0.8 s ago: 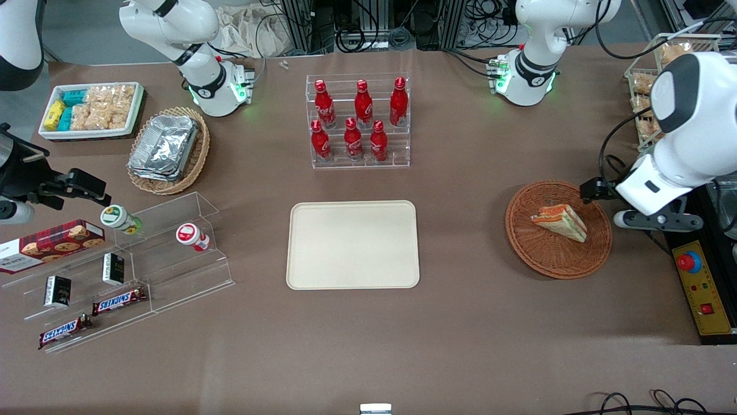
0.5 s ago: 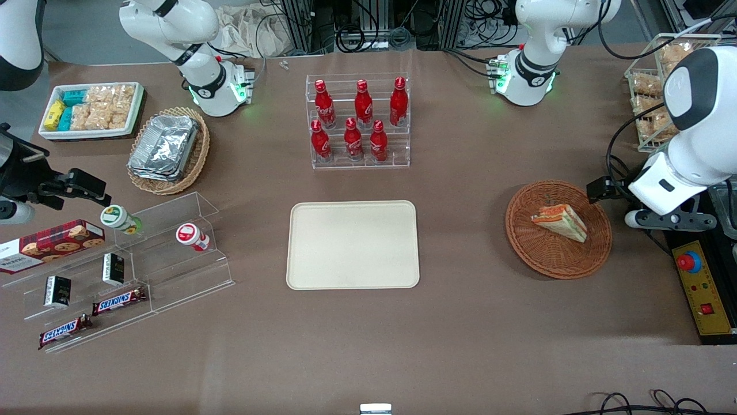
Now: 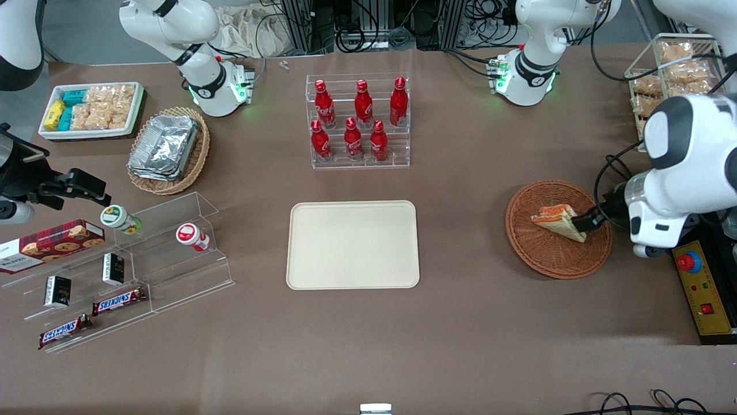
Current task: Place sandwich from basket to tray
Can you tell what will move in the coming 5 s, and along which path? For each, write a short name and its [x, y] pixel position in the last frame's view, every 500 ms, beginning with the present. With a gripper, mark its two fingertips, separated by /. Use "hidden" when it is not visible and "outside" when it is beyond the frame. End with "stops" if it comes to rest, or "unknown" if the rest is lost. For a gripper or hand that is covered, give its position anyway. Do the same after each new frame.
triangular sandwich: [562, 221] [562, 221] [562, 221] [562, 221] [570, 220] [531, 213] [455, 227] [403, 239] [396, 241] stops
gripper: [576, 225]/[603, 202] [560, 238]/[576, 208] [557, 231]/[573, 203] [556, 225]/[572, 199] [571, 222]/[576, 211] [540, 203]/[544, 200] [450, 210]/[455, 209] [400, 222]/[405, 222] [388, 232]/[410, 232] [429, 238]/[465, 232] [497, 234]/[536, 227]

